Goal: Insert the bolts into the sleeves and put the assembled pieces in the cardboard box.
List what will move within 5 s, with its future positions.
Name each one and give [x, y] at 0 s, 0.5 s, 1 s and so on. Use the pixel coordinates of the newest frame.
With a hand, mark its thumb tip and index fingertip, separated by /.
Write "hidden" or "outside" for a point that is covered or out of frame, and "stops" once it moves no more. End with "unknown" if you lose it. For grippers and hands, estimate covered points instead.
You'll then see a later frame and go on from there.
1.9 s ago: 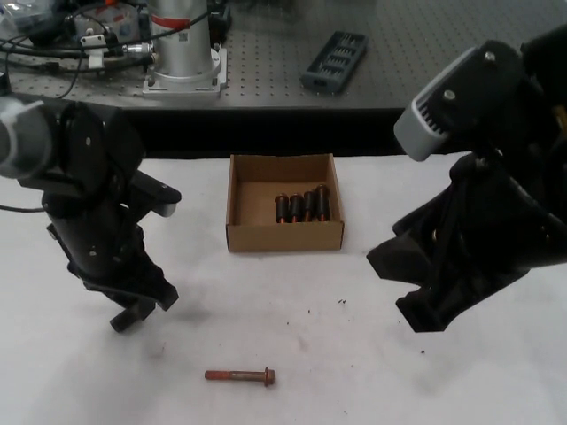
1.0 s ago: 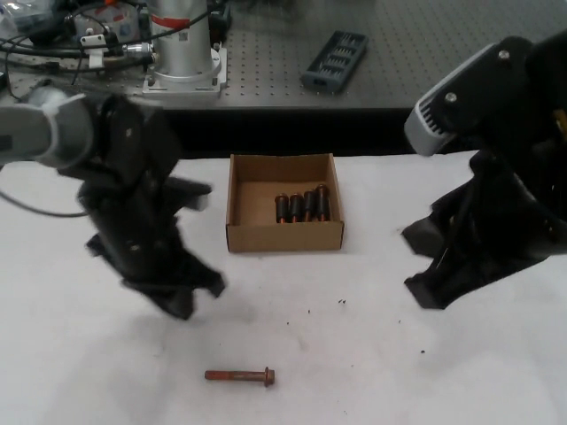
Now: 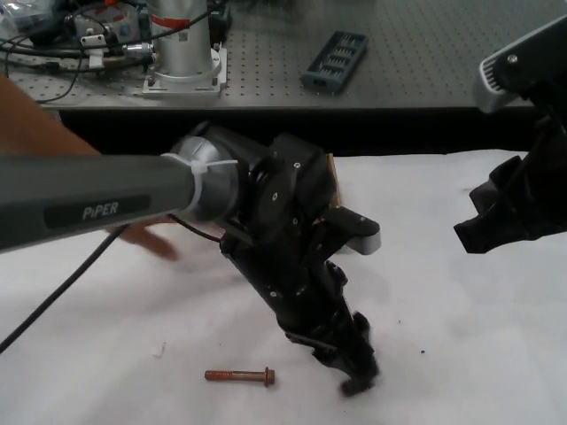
rusty flange bolt: [242, 376] [242, 376] [242, 376] [242, 375] [234, 365] [210, 295] [178, 172] [153, 148] stops
black sleeve: [357, 385] [387, 402] [387, 402] [387, 402] [387, 402] [387, 402] [389, 404] [395, 412] [393, 410] [387, 405] [391, 404]
cardboard box: [284, 204] [293, 195] [299, 184] stops
human hand: [175, 257]/[222, 234] [252, 239]/[258, 199] [270, 225]/[255, 188] outside outside outside outside outside outside outside outside
robot's left gripper: [347, 353] [268, 360] [246, 355] [252, 378] [252, 367] [228, 239] [170, 166] [143, 130] stops
robot's right gripper: [509, 186] [509, 186] [504, 188] [500, 194] [503, 204] [503, 304] [434, 371] [401, 422] [401, 395] [392, 396] [393, 395]

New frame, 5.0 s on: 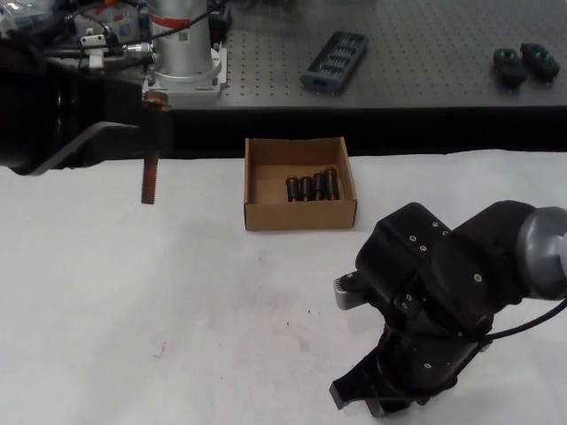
rusty flange bolt: [152, 146] [154, 147] [157, 149] [160, 151] [164, 152] [166, 154] [165, 156] [164, 158] [162, 68] [253, 95] [290, 140]
black sleeve: [391, 404] [391, 402] [369, 364] [342, 319] [342, 319] [343, 320] [344, 321] [345, 322] [380, 305] [360, 241] [331, 218]
robot's left gripper: [143, 130] [143, 130] [152, 134] [152, 134] [155, 134] [158, 135] [157, 137] [156, 142] [141, 85] [233, 76] [282, 114]
robot's right gripper: [393, 395] [369, 359] [366, 277] [355, 272] [342, 297] [344, 305] [340, 300] [347, 319] [377, 305] [369, 228] [336, 239]

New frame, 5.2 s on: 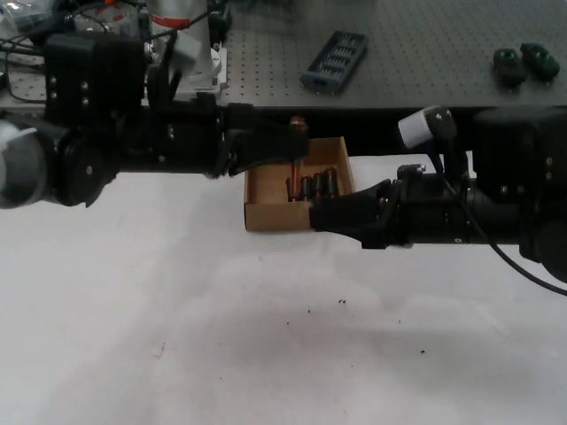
rusty flange bolt: [298, 156] [318, 166] [311, 151] [305, 139] [306, 145] [307, 151] [309, 160] [315, 174] [320, 188] [308, 155] [295, 152]
black sleeve: [321, 213] [314, 220] [311, 221] [308, 221] [307, 214] [306, 208] [307, 199] [314, 188] [320, 177] [308, 147] [295, 144]
robot's left gripper: [288, 145] [310, 156] [302, 149] [299, 130] [303, 140] [303, 148] [305, 145] [301, 141] [283, 63] [180, 81] [115, 116]
robot's right gripper: [331, 214] [323, 220] [320, 224] [321, 223] [321, 221] [318, 205] [322, 187] [327, 171] [332, 175] [310, 148] [299, 143]

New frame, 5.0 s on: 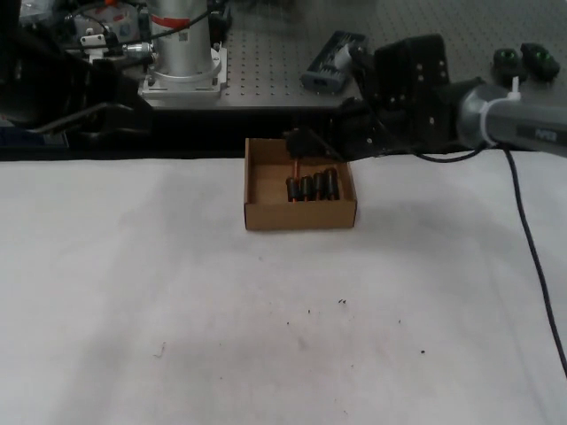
rusty flange bolt: [295, 152] [258, 174] [259, 193] [256, 200] stops
black sleeve: [295, 144] [258, 165] [259, 190] [256, 197] stops
robot's left gripper: [115, 116] [103, 111] [114, 115] [87, 66] [23, 78] [34, 235] [44, 268] stops
robot's right gripper: [299, 143] [263, 160] [269, 152] [296, 123] [443, 77] [495, 255] [493, 283] stops

